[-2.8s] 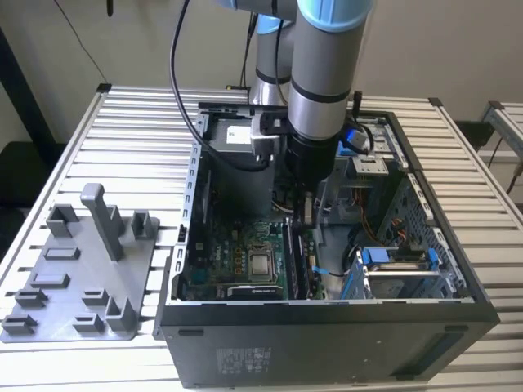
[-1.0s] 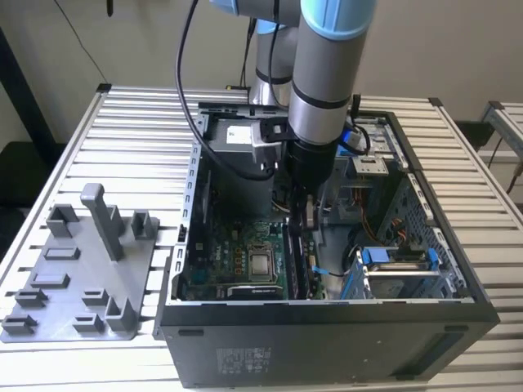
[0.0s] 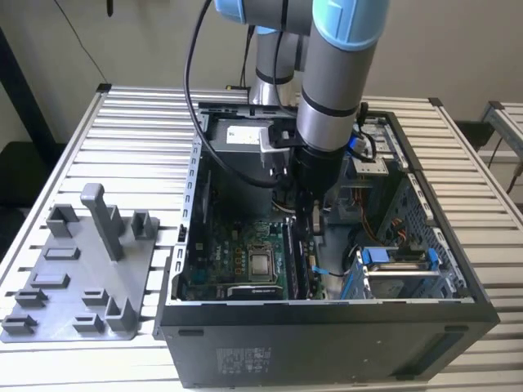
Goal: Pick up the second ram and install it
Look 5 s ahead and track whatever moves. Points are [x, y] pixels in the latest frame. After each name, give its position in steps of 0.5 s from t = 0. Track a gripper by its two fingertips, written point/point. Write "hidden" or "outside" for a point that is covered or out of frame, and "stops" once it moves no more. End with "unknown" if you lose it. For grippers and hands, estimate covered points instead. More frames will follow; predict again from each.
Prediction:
black two-finger gripper: [305, 243]/[301, 235] [304, 247]/[300, 239] [303, 250]/[299, 241] [302, 252]/[297, 244] [302, 253]/[297, 245] [302, 255]/[298, 247] [302, 256]/[298, 248] [302, 256]/[298, 248] [303, 254]/[299, 246] stops

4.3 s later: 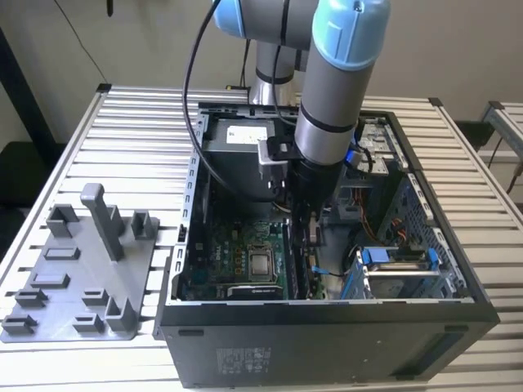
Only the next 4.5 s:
black two-finger gripper: [303, 252]/[299, 244] [304, 251]/[300, 243] [304, 250]/[300, 242] [304, 252]/[300, 243] [304, 253]/[300, 245] [304, 254]/[300, 246] [304, 256]/[300, 247] [305, 246]/[301, 238] [307, 237]/[303, 230] [309, 232]/[304, 225]

